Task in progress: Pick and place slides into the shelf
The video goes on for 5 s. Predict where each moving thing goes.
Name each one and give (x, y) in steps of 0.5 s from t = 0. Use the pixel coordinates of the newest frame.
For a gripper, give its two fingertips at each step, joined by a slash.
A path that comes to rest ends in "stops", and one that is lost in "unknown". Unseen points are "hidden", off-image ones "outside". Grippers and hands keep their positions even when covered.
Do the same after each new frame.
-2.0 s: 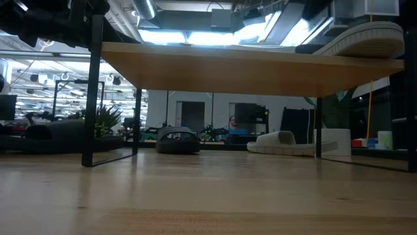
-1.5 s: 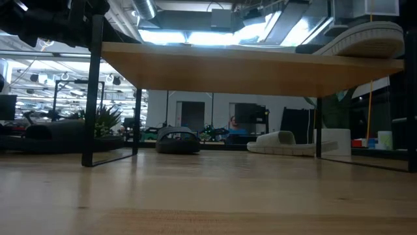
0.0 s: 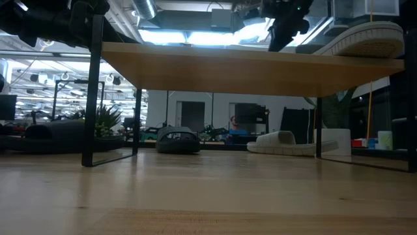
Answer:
robot's right gripper: (267, 58)/(267, 58) (283, 64)/(283, 64) (281, 64)/(281, 64) (275, 62)/(275, 62) (277, 65)/(276, 65) (274, 82)/(274, 82) (284, 85)/(282, 86) (290, 100)/(284, 102) (291, 114)/(284, 113) (295, 122)/(287, 121) (288, 124)/(280, 122)

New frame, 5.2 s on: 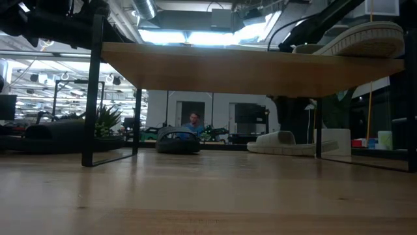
white slide sandal: (290, 144) (290, 145) (289, 145) (289, 146) (289, 146) (288, 145) (287, 143) (284, 137) (280, 124) (276, 107) (269, 78)
robot's right gripper: (288, 127)/(280, 125) (286, 132)/(279, 131) (289, 133)/(281, 131) (285, 138)/(279, 136) (287, 138)/(281, 136) (282, 137)/(276, 134) (280, 136)/(279, 136) (279, 133)/(279, 133) (271, 118)/(271, 118) (265, 105)/(265, 105) (253, 76)/(253, 76)

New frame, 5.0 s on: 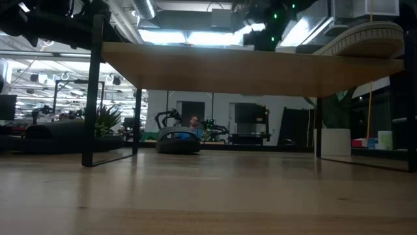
white slide sandal: (268, 76) (263, 58) (262, 47) (260, 33) (265, 31) (267, 29) (260, 24) (253, 26) (250, 30) (260, 32) (278, 37)
robot's left gripper: (143, 52)/(143, 52) (144, 47)/(144, 47) (145, 33)/(145, 33) (145, 32)/(145, 32) (145, 32)/(145, 32) (145, 32)/(145, 32) (146, 27)/(146, 27) (146, 32)/(146, 32) (145, 42)/(145, 42) stops
robot's right gripper: (253, 73)/(253, 73) (263, 42)/(263, 42) (266, 36)/(266, 36) (265, 26)/(265, 26) (266, 26)/(266, 26) (264, 25)/(264, 25) (262, 14)/(262, 14) (248, 26)/(248, 26) (244, 33)/(244, 33) (252, 40)/(252, 40) (271, 39)/(271, 39)

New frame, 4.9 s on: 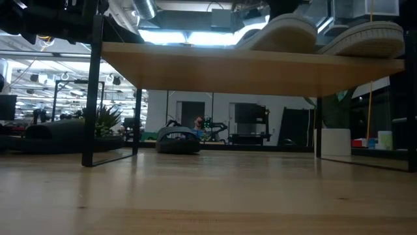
white slide sandal: (277, 37) (283, 39) (289, 38) stops
white slide sandal: (354, 42) (358, 41) (364, 40) stops
robot's left gripper: (145, 43)/(145, 43) (145, 42)/(145, 42) (145, 42)/(145, 42) (145, 42)/(145, 42) (145, 42)/(145, 42) (145, 42)/(145, 42) (145, 42)/(145, 42) (145, 42)/(145, 42) (145, 43)/(145, 43) (145, 22)/(145, 22) (157, 3)/(157, 3)
robot's right gripper: (270, 39)/(270, 39) (273, 41)/(273, 41) (275, 41)/(275, 41) (275, 41)/(275, 41) (272, 44)/(272, 44) (273, 49)/(273, 49) (273, 49)/(273, 49) (271, 50)/(271, 48) (269, 27)/(270, 28) (277, 7)/(277, 7) (293, 12)/(293, 12)

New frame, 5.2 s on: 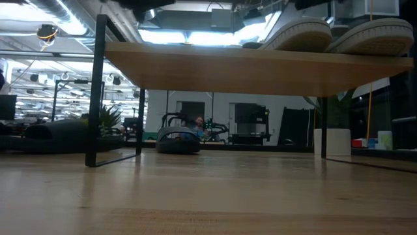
white slide sandal: (292, 37) (292, 37) (292, 37) (292, 37) (292, 37) (292, 37) (288, 37) (279, 36) (273, 36) (269, 35) (278, 31)
robot's left gripper: (178, 2)/(178, 2) (223, 17)/(223, 17) (249, 26)/(249, 26) (253, 9)/(255, 8) (256, 36)/(259, 38) (253, 39)/(256, 41) (242, 50)/(245, 52) (241, 50)/(243, 51) (241, 50)/(241, 50) (246, 41)/(246, 41) (253, 35)/(253, 35)
robot's right gripper: (297, 7)/(297, 7) (305, 19)/(305, 19) (310, 14)/(310, 14) (310, 15)/(310, 15) (313, 25)/(313, 25) (314, 27)/(314, 28) (314, 28)/(314, 29) (312, 33)/(312, 33) stops

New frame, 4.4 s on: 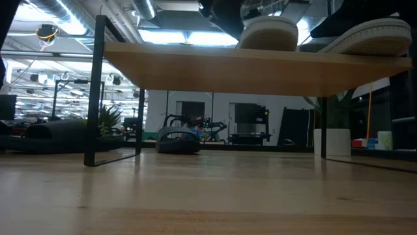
white slide sandal: (267, 36) (276, 32) (285, 28) (285, 29) (285, 29) (285, 29) (285, 29) (285, 32) (283, 35) stops
robot's left gripper: (245, 42)/(245, 42) (253, 34)/(253, 34) (258, 33)/(259, 32) (262, 28)/(264, 27) (268, 9)/(269, 8) outside outside outside/(290, 1) (282, 11)/(285, 19) (286, 10)/(291, 17) (289, 25)/(295, 28)

